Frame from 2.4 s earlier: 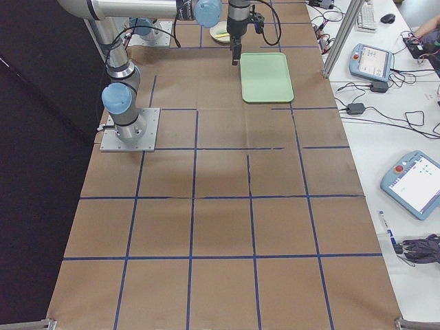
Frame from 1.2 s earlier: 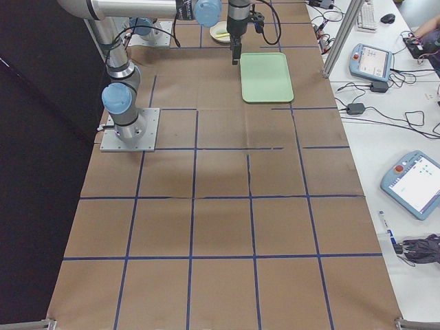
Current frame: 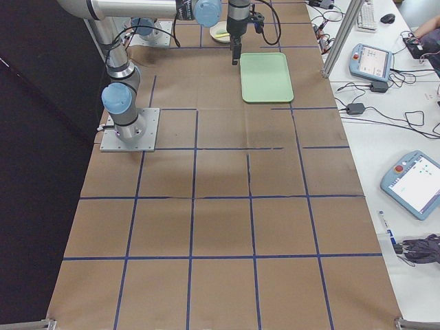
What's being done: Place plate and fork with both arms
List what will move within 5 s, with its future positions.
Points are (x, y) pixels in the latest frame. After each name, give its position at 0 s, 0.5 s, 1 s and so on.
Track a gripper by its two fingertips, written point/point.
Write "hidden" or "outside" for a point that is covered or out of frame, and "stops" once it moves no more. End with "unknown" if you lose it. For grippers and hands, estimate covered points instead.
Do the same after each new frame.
round white plate: (225, 32) (225, 32) (225, 32) (225, 32) (225, 32) (225, 32) (225, 32) (225, 32) (228, 32) (233, 32) (236, 33)
yellow fork: (228, 34) (228, 34) (228, 34) (228, 34) (228, 34) (228, 34) (228, 34) (228, 34) (231, 35) (236, 35) (239, 36)
pale green spoon: (226, 31) (226, 31) (226, 31) (226, 31) (226, 31) (226, 31) (226, 31) (226, 31) (229, 31) (234, 32) (237, 33)
robot's left gripper: outside/(226, 2) (229, 1)/(228, 7) (229, 8)/(227, 13) (230, 12)/(228, 18) (228, 18)/(228, 22) (229, 20)/(229, 24) (229, 22)/(229, 24) (230, 23)/(230, 24) (230, 23)/(230, 24) (231, 22)/(231, 23) (236, 24)/(236, 24)

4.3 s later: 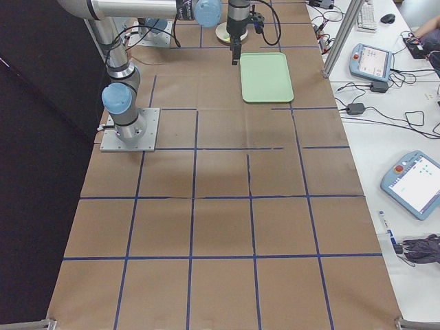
round white plate: (232, 32) (235, 33) (243, 35) (252, 42) (258, 55) (264, 68) (265, 69) (265, 70) stops
yellow fork: (234, 35) (237, 36) (246, 38) (255, 45) (260, 59) (265, 72) (267, 73) (267, 74) (265, 75) stops
pale green spoon: (232, 31) (235, 32) (244, 34) (252, 42) (258, 55) (264, 68) (265, 69) stops
robot's left gripper: (231, 23)/(231, 23) (233, 23)/(233, 23) (242, 24)/(242, 24) (255, 31)/(255, 31) (264, 46)/(264, 46) (266, 57)/(265, 57) (267, 60)/(267, 60) (269, 59)/(269, 59) (269, 61)/(268, 62) (271, 59)/(268, 62) (271, 42)/(264, 48)

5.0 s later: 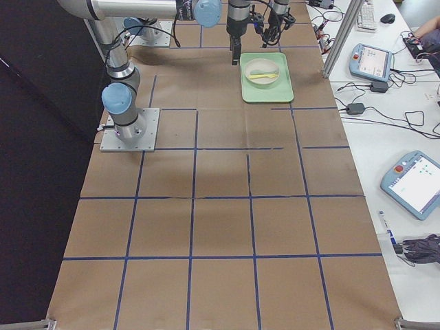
robot's left gripper: (271, 43)/(264, 48) (254, 12)/(250, 19) outside outside outside outside outside outside outside stops
robot's right gripper: (233, 51)/(234, 65) (233, 51)/(234, 65) (234, 52)/(236, 65) (240, 53)/(241, 66) (251, 46)/(253, 58) (261, 39)/(263, 51) (262, 45)/(262, 56) (264, 54)/(264, 65) (262, 64)/(263, 71) (262, 69)/(263, 76) (262, 71)/(262, 77)

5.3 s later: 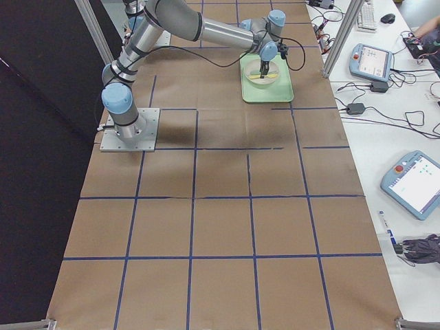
yellow fork: (263, 76) (263, 76) (263, 76) (263, 76) (263, 76) (264, 74) (264, 72) (265, 73) (265, 74) (266, 87) (266, 93)
robot's right gripper: (261, 72)/(261, 78) (260, 73)/(261, 79) (260, 74)/(260, 80) (260, 75)/(260, 80) (260, 76)/(260, 79) (260, 76)/(261, 78) (261, 73)/(261, 75) (259, 65)/(259, 67) (262, 72)/(262, 75) (263, 85)/(263, 87) (264, 93)/(264, 95)

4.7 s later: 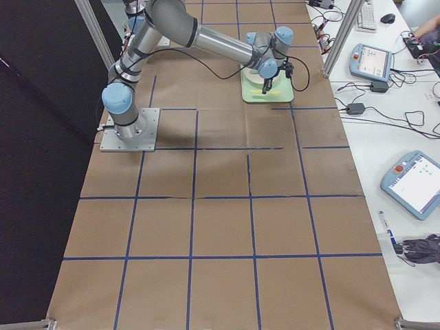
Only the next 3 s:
robot's right gripper: (263, 90)/(263, 93) (264, 94)/(264, 96) (266, 88)/(266, 96) (267, 75)/(267, 87) (254, 57)/(255, 69) (236, 51)/(236, 64) (225, 52)/(224, 66)

